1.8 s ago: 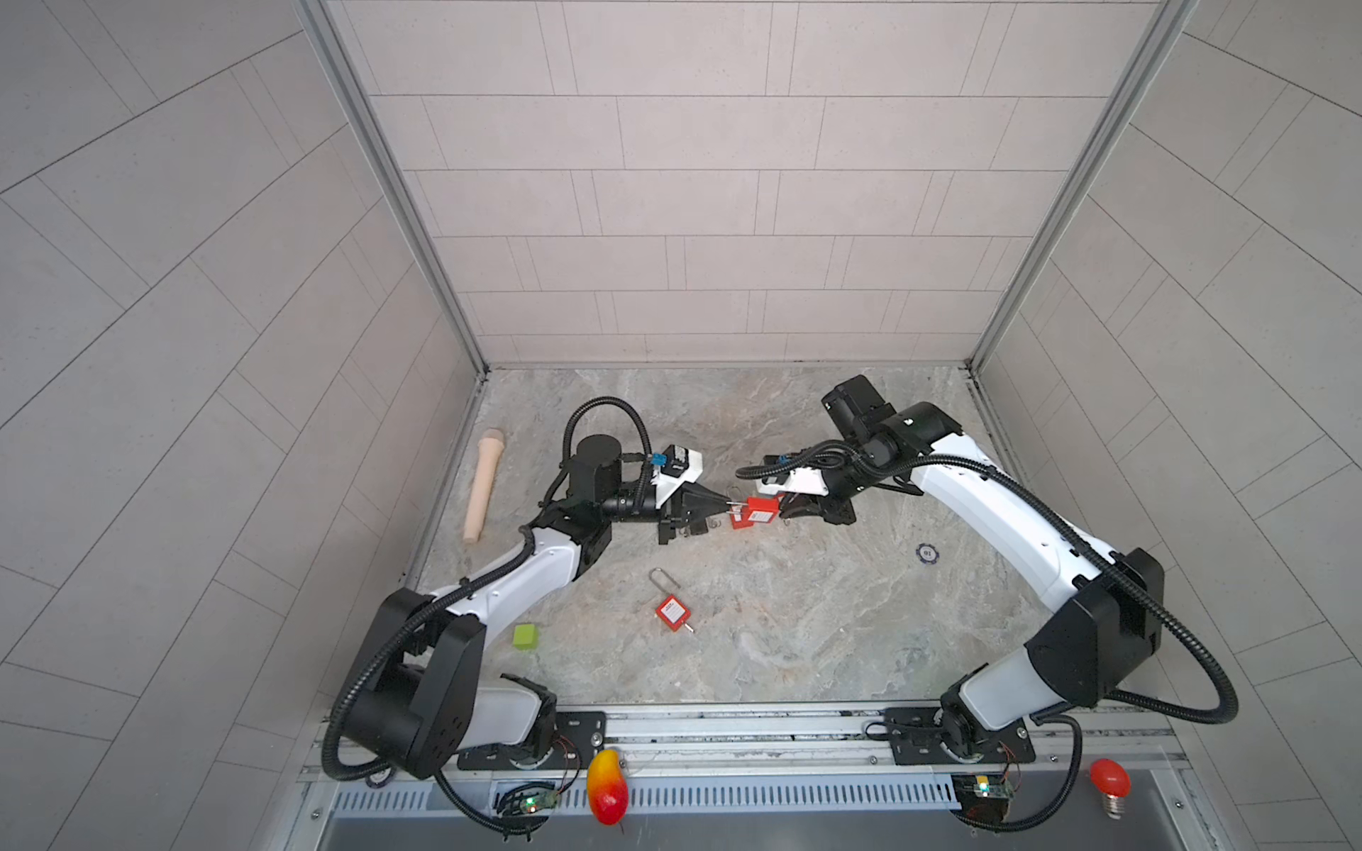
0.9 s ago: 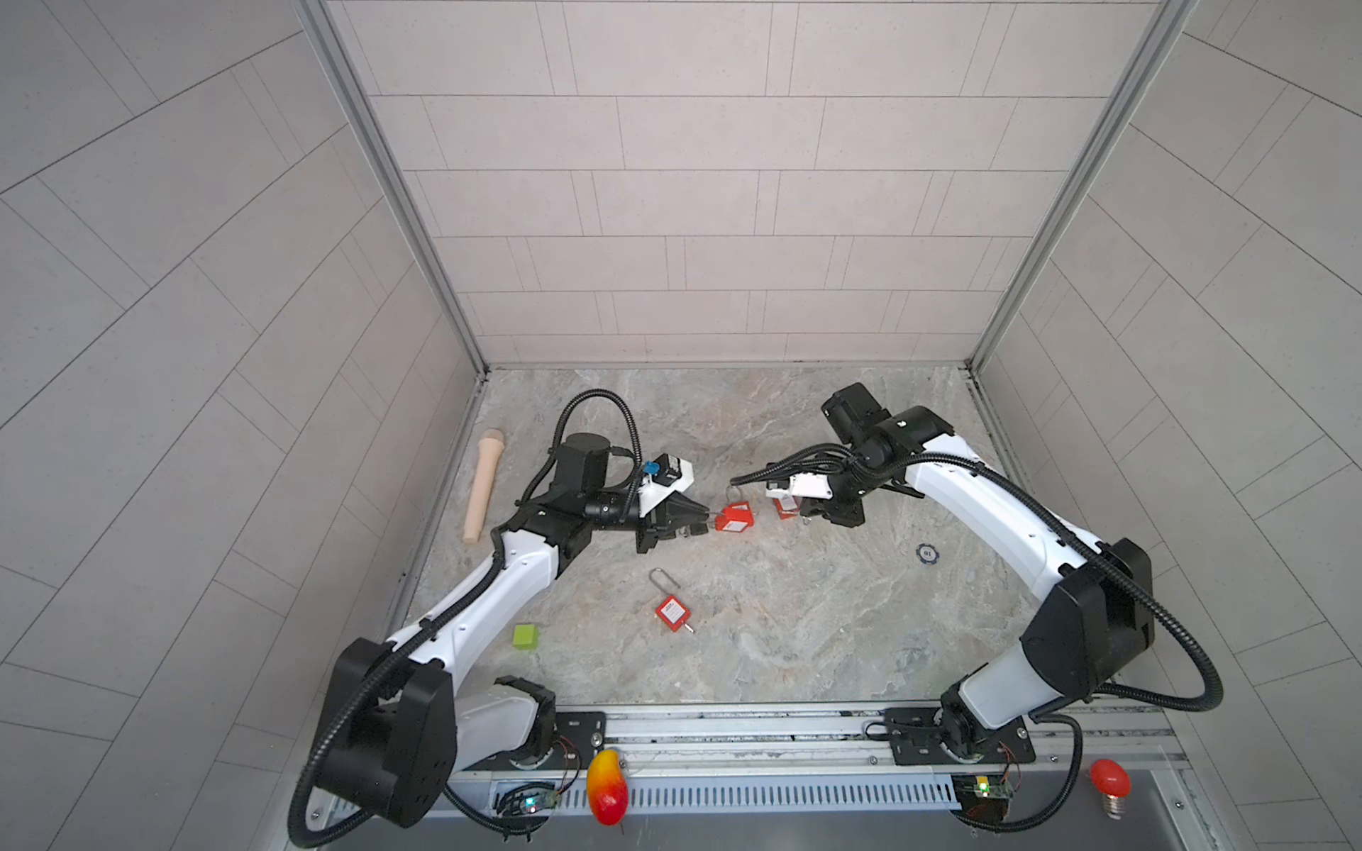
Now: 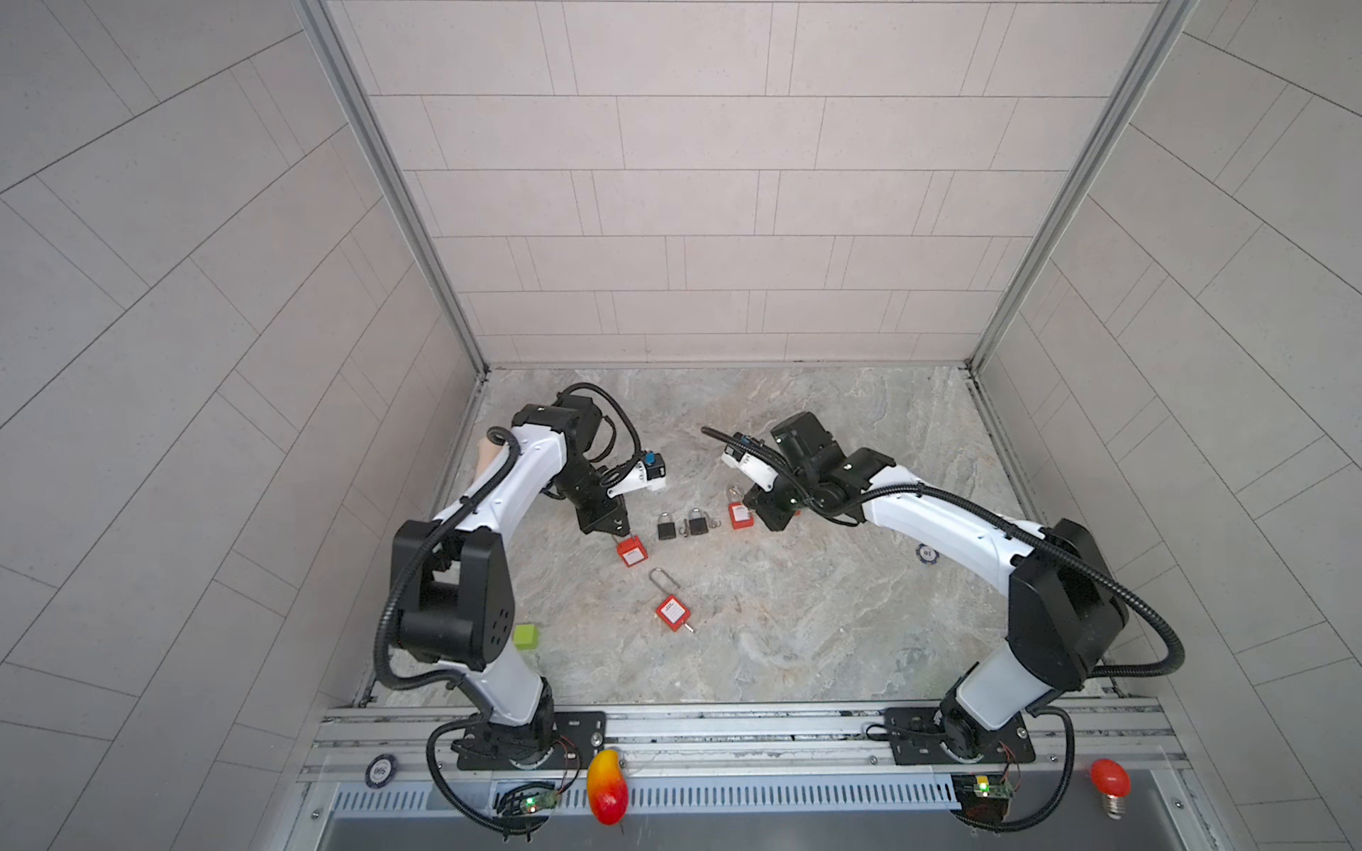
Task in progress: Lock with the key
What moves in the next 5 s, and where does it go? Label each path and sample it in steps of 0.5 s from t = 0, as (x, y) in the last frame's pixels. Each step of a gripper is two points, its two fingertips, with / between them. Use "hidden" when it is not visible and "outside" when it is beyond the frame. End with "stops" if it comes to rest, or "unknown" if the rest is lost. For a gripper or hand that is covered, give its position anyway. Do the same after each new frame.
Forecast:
left gripper: (628, 532)/(619, 536) (619, 524)/(610, 526) (626, 520)/(618, 523) (608, 491)/(598, 493) (588, 460)/(578, 465) (591, 454)/(591, 470) stops
right gripper: (745, 498)/(756, 515) (725, 514)/(735, 529) (711, 516)/(722, 533) (691, 520)/(702, 537) (667, 525)/(677, 542) (644, 525)/(652, 543) (642, 534)/(653, 554) (650, 571)/(666, 594) (656, 608)/(677, 632) (659, 615)/(679, 637) (660, 623)/(679, 642)

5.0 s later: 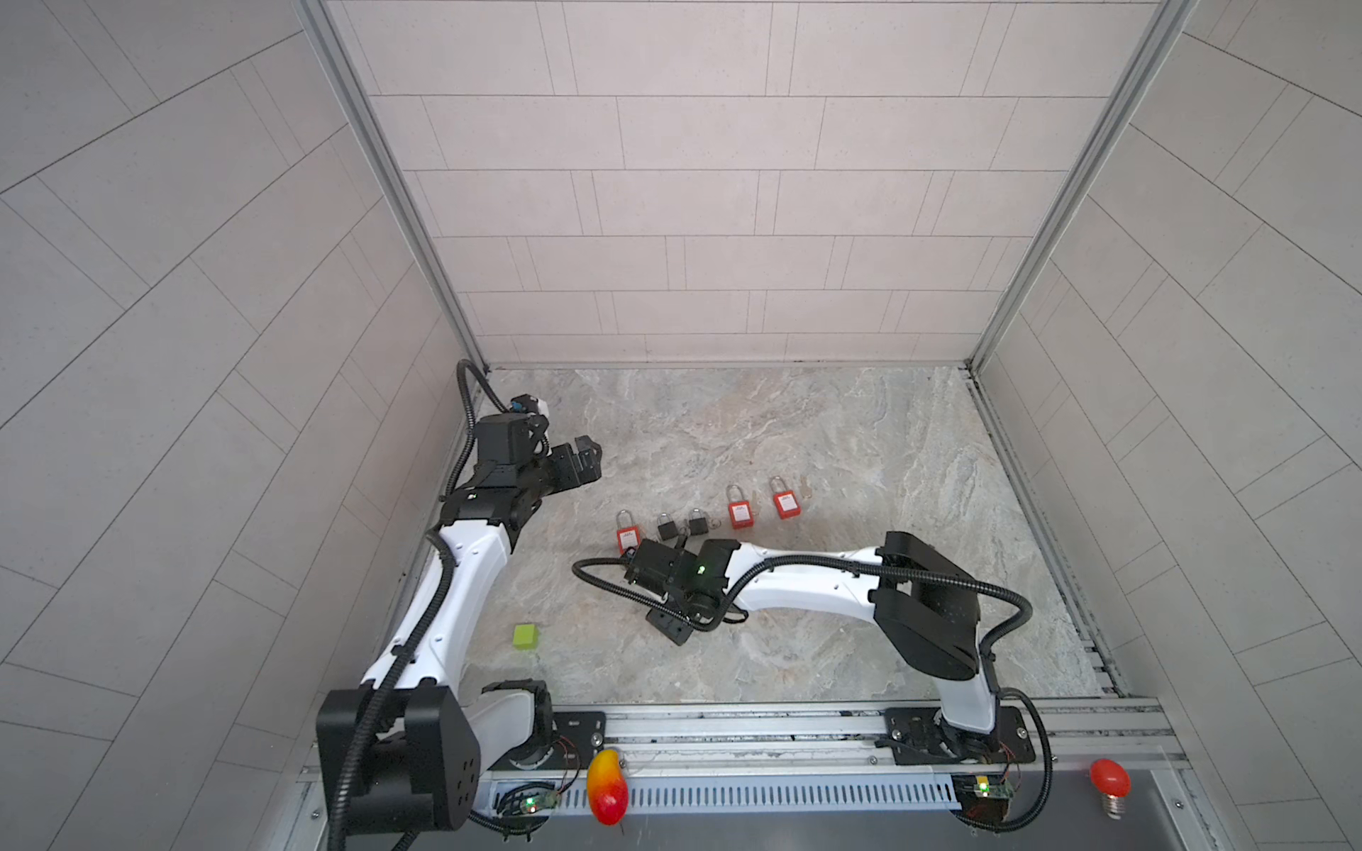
left gripper: (600, 455)/(600, 474) (601, 458)/(600, 477) (617, 470)/(616, 490) (660, 501)/(662, 524) (699, 527)/(702, 552) (704, 525)/(699, 545) (709, 524)/(697, 538) (714, 530)/(710, 540) (718, 527)/(714, 536) (723, 524)/(721, 532) (729, 522)/(727, 530)
right gripper: (660, 623)/(679, 643) (665, 625)/(684, 641) (682, 613)/(699, 628) (725, 577)/(733, 591) (761, 545)/(761, 559) (757, 543)/(757, 557) (755, 542)/(755, 555) (764, 536)/(764, 550) stops

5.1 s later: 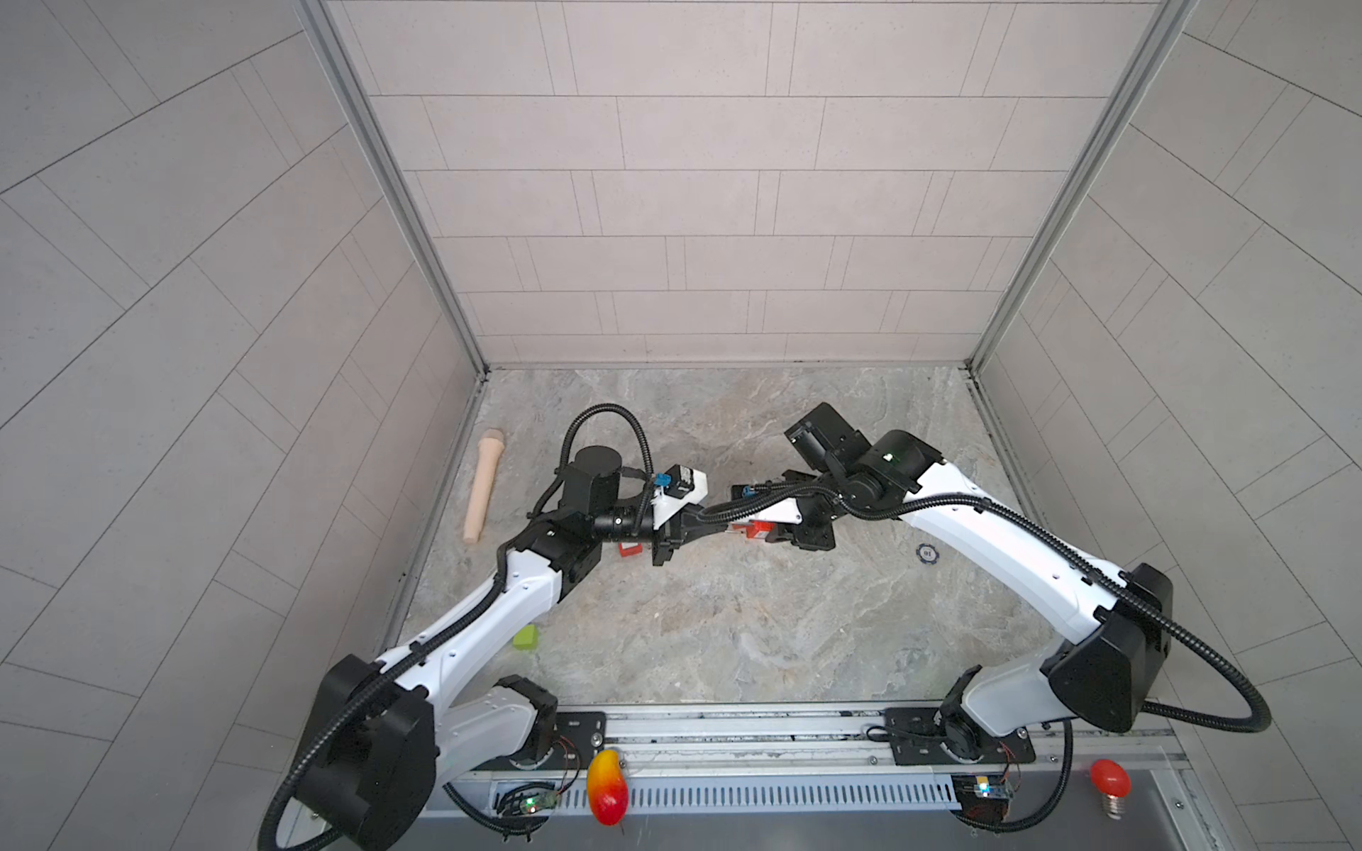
red padlock: (762, 528) (760, 524) (752, 517) (749, 511) (760, 512) (766, 513) (761, 516) (729, 517) (659, 526) (592, 546) (581, 554)
left gripper: (730, 521)/(728, 530) (730, 517)/(728, 526) (728, 513)/(726, 522) (734, 511)/(732, 517) (737, 508)/(735, 514) (738, 505)/(736, 511) (732, 507)/(730, 514) (703, 508)/(700, 518) (646, 514)/(638, 523) (591, 531)/(580, 535) (584, 539)/(574, 541)
right gripper: (768, 525)/(766, 540) (766, 524)/(764, 538) (758, 517)/(756, 534) (756, 509)/(753, 524) (777, 506)/(776, 521) (787, 507)/(786, 522) (784, 510)/(782, 525) (797, 503)/(795, 519) (757, 505)/(761, 521) (724, 506)/(733, 522) (716, 508)/(727, 525)

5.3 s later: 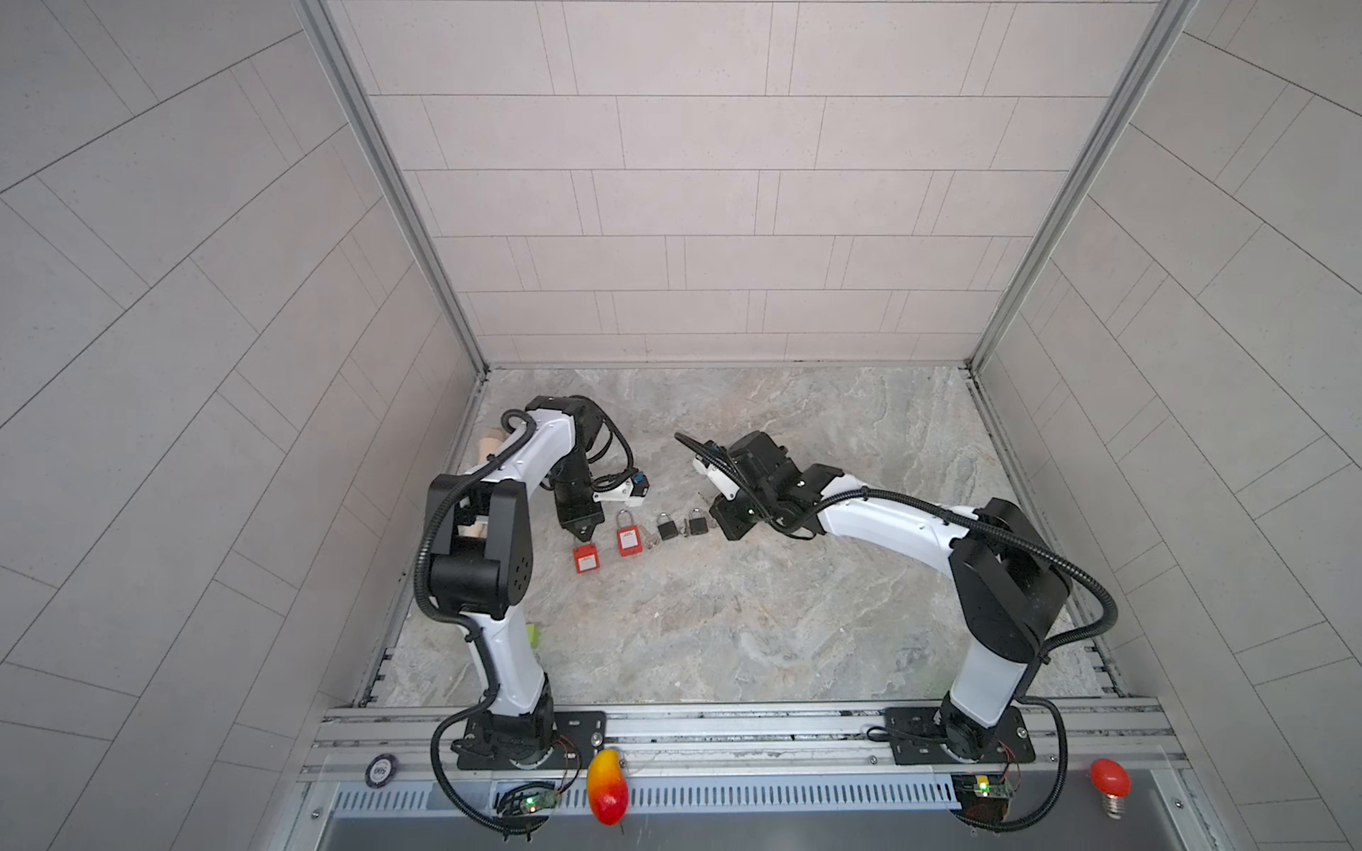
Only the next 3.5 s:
left gripper: (589, 540)/(579, 543) (579, 521)/(568, 523) (549, 472)/(536, 474) (547, 489)/(553, 504) (541, 488)/(546, 503) (539, 488)/(545, 504) (549, 503)/(552, 520) (562, 517)/(564, 534)
right gripper: (711, 511)/(721, 528) (691, 513)/(703, 533) (651, 538)/(666, 560) (606, 557)/(619, 579) (599, 558)/(610, 579) (630, 527)/(644, 551) (747, 483)/(760, 508) (847, 489)/(853, 511)

